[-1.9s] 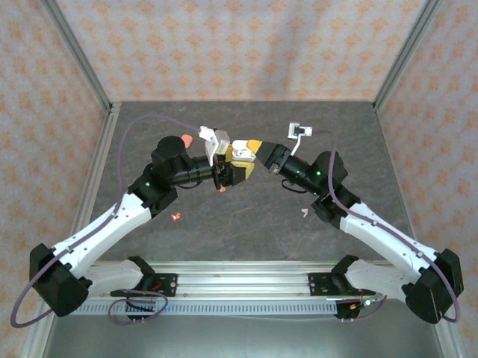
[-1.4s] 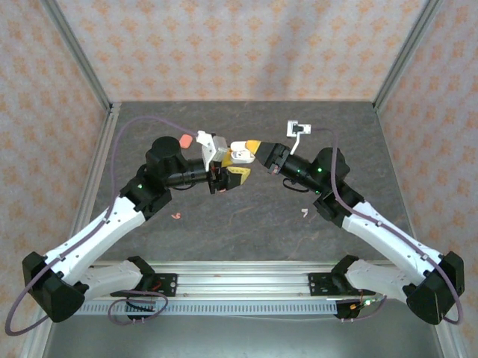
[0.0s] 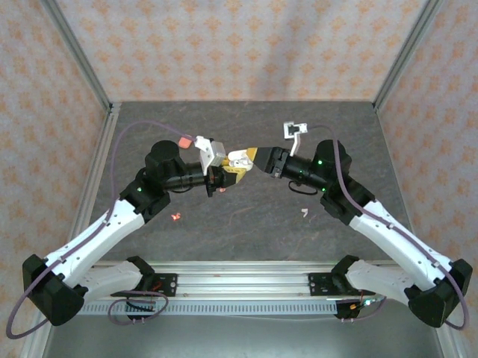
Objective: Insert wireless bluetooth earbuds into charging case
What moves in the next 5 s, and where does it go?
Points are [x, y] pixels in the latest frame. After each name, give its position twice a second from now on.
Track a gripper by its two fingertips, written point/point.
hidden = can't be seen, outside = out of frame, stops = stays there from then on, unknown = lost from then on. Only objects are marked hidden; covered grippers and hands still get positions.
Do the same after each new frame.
white charging case: [240, 160] [240, 160] [239, 160] [239, 160] [238, 164] [236, 167] [235, 171] stops
robot's left gripper: [243, 164]/[245, 169] [243, 163]/[245, 168] [242, 163]/[244, 168] [241, 163]/[243, 168] [235, 169]/[237, 174] [235, 174]/[237, 178] stops
robot's right gripper: [247, 156]/[251, 153] [252, 148]/[253, 147] [235, 162]/[236, 162] [261, 143]/[265, 142] [289, 190]/[297, 191] [299, 210]/[306, 212] [298, 212]/[306, 214] [299, 213]/[306, 214] [301, 212]/[304, 212] [296, 210]/[301, 210] [293, 211]/[303, 212]

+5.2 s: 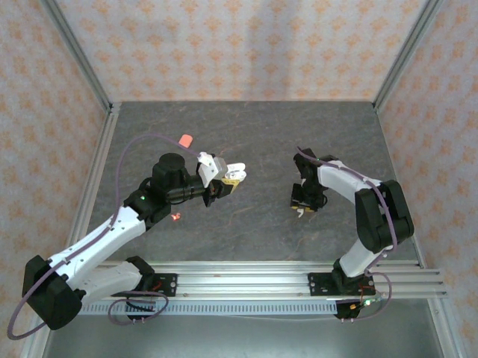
white charging case: [235, 172] [235, 172] [236, 171] [238, 170] [244, 166] [250, 163] [255, 160] [255, 160] [255, 160] [255, 158] [253, 157]
white earbud: [300, 213] [301, 213] hidden hidden hidden hidden [259, 163] hidden hidden hidden [258, 159]
robot's left gripper: [237, 175]/[239, 180] [236, 175]/[238, 180] [236, 175]/[238, 180] [239, 173]/[241, 178] [253, 166]/[255, 170] [257, 163]/[259, 167] [258, 162]/[260, 167] [258, 163]/[260, 167] [258, 163]/[260, 167] [258, 161]/[260, 165] [255, 159]/[257, 163]
robot's right gripper: [293, 209]/[303, 210] [294, 211]/[302, 212] [297, 208]/[301, 208] [297, 173]/[300, 172] [277, 156]/[279, 156] [266, 153]/[268, 152] [262, 157]/[264, 156] [261, 159]/[263, 158] [258, 164]/[261, 161] [255, 165]/[265, 158] [273, 145]/[283, 143]

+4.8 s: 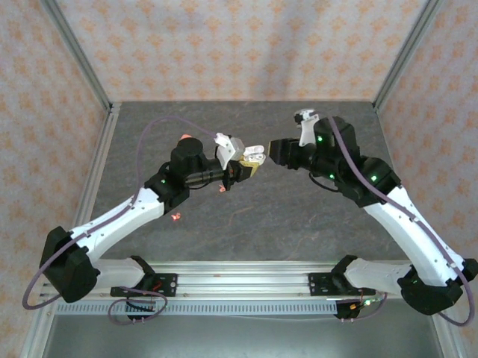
white charging case: [254, 155] [252, 159] [254, 161] [254, 162] [255, 163] [255, 165] [256, 167] [257, 168] [258, 167] [259, 167] [260, 157]
white earbud: [258, 157] [258, 161] [258, 163] [259, 165] [259, 166] [260, 167] [261, 169] hidden hidden hidden hidden
robot's left gripper: [256, 158]/[258, 163] [256, 163]/[258, 168] [257, 165]/[258, 170] [258, 166]/[259, 170] [258, 168]/[259, 173] [258, 168]/[259, 173] [259, 170]/[260, 175] [259, 171]/[260, 176] [262, 170]/[263, 174] [262, 167]/[263, 171] [265, 159]/[266, 162]
robot's right gripper: [267, 149]/[279, 144] [261, 155]/[269, 155] [268, 153]/[276, 153] [260, 163]/[267, 162] [259, 165]/[265, 163] [266, 156]/[273, 155] [265, 157]/[270, 157] [256, 154]/[259, 155] [257, 155]/[259, 156] [261, 158]/[265, 157] [261, 160]/[266, 159]

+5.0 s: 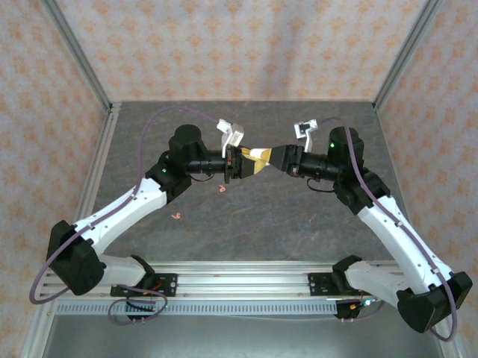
white charging case: [260, 157] [259, 150] [266, 147] [274, 158] [277, 176] [276, 179] stops
pink charging case: hidden hidden [185, 141] [185, 141] [185, 141] hidden [185, 141] [185, 141] [184, 143] [203, 153] [237, 165]
robot's left gripper: [265, 159]/[266, 162] [264, 152]/[266, 158] [240, 145]/[254, 169] [192, 155]/[218, 159] [178, 170]/[204, 168] [174, 158]/[201, 155] [170, 136]/[191, 136] [176, 138]/[193, 138] [181, 144]/[192, 144] [191, 159]/[199, 161] [231, 168]/[237, 173]
robot's right gripper: [261, 161]/[266, 159] [263, 156]/[265, 155] [268, 150]/[269, 150] [281, 160]/[283, 162] [276, 176]/[279, 178] [283, 169]/[293, 173] [294, 170]/[305, 175] [294, 170]/[305, 175] [296, 170]/[307, 175] [294, 169]/[304, 174] [275, 173]/[283, 179]

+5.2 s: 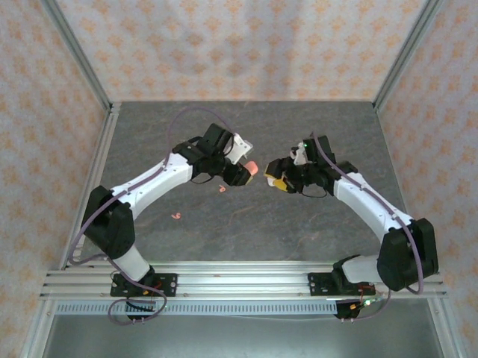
pink charging case: [250, 169] [256, 174] [255, 167] [254, 161] [253, 140] [253, 124] [254, 125] [256, 125] [256, 125] [256, 126] [254, 133]
robot's left gripper: [244, 171]/[250, 177] [250, 176]/[255, 182] [249, 178]/[255, 183] [228, 152]/[246, 163] [220, 134]/[233, 131] [247, 125]/[253, 123] [253, 127]/[256, 126] [249, 124]/[251, 123] [252, 126]/[254, 124] [254, 127]/[256, 125] [253, 131]/[254, 131]
robot's right gripper: [263, 176]/[272, 182] [257, 173]/[264, 178] [253, 177]/[257, 180] [256, 165]/[257, 166] [259, 133]/[259, 134] [254, 132]/[254, 133] [255, 133]/[255, 133] stops

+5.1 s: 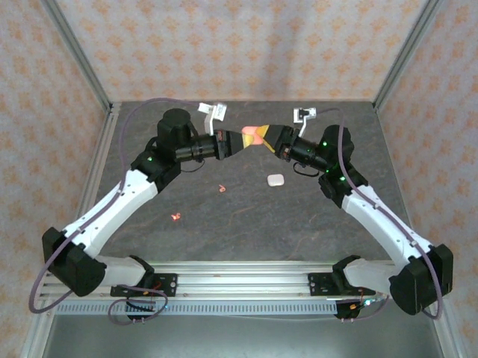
pink charging case: [253, 135] [246, 149] [238, 158] [225, 163] [195, 172] [180, 179] [178, 182] [177, 184] [179, 187] [189, 191] [196, 193]
pink earbud: [176, 216] [176, 216] [176, 216] [176, 216] [176, 216] [176, 216] hidden hidden [208, 216] [228, 223] [247, 230]
robot's left gripper: [250, 137]/[250, 137] [239, 151]/[240, 152] [236, 158]/[236, 159] [223, 168]/[223, 169] [187, 178]/[189, 179] [176, 186]/[177, 187] [175, 189]/[177, 190] [173, 190]/[174, 192] [173, 191]/[174, 193] [187, 199]/[188, 200] [194, 198]/[195, 199]
robot's right gripper: [256, 136]/[259, 137] [253, 155]/[259, 152] [246, 160]/[252, 156] [251, 153]/[260, 151] [248, 174]/[258, 175] [186, 218]/[196, 219] [172, 217]/[183, 219] [172, 217]/[181, 218] [181, 218]/[184, 218] [237, 219]/[239, 218] [247, 228]/[255, 220]

